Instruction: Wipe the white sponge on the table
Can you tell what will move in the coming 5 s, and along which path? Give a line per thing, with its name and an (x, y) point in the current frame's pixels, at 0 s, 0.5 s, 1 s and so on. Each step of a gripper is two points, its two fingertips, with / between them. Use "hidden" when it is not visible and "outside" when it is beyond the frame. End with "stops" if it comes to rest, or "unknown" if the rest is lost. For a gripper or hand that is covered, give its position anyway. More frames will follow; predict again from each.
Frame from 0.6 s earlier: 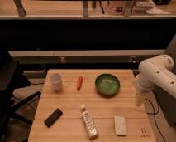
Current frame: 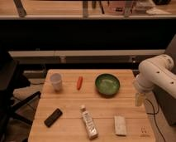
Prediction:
robot gripper: (135, 86)/(138, 106) (133, 89)/(138, 108) (131, 91)/(138, 110) (129, 94)/(138, 112) (128, 96)/(138, 114) (126, 99)/(138, 117) (124, 101)/(137, 119) (122, 104)/(137, 121) (121, 106)/(137, 123) (119, 108)/(137, 125) (119, 110)/(137, 126)

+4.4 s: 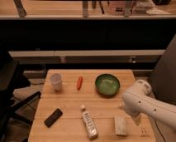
robot gripper: (119, 108)/(137, 125) (119, 110)/(137, 126) (119, 112)/(137, 127) (119, 113)/(137, 128) (119, 115)/(137, 130) (119, 117)/(137, 131) (118, 119)/(137, 132) (118, 121)/(136, 133) (118, 123)/(136, 134) (118, 124)/(136, 135) (118, 126)/(136, 136)

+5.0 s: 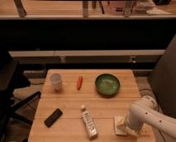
white rectangular sponge: (120, 126) (121, 126) (121, 125) (122, 125) (122, 125) (123, 125) (123, 125) (124, 125) (124, 125) stops
robot gripper: (118, 126)/(136, 136) (118, 125)/(135, 134) (119, 124)/(134, 132) (119, 123)/(132, 130) (119, 121)/(131, 128) (119, 120)/(130, 126) (120, 119)/(129, 124) (120, 118)/(127, 122) (120, 117)/(126, 120) (120, 116)/(125, 118) (121, 114)/(124, 116)

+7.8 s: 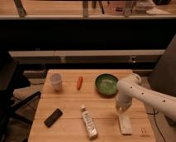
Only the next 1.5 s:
robot gripper: (119, 112)/(121, 113) (119, 112)/(121, 114) (120, 121)/(122, 122) (120, 124)/(123, 126)

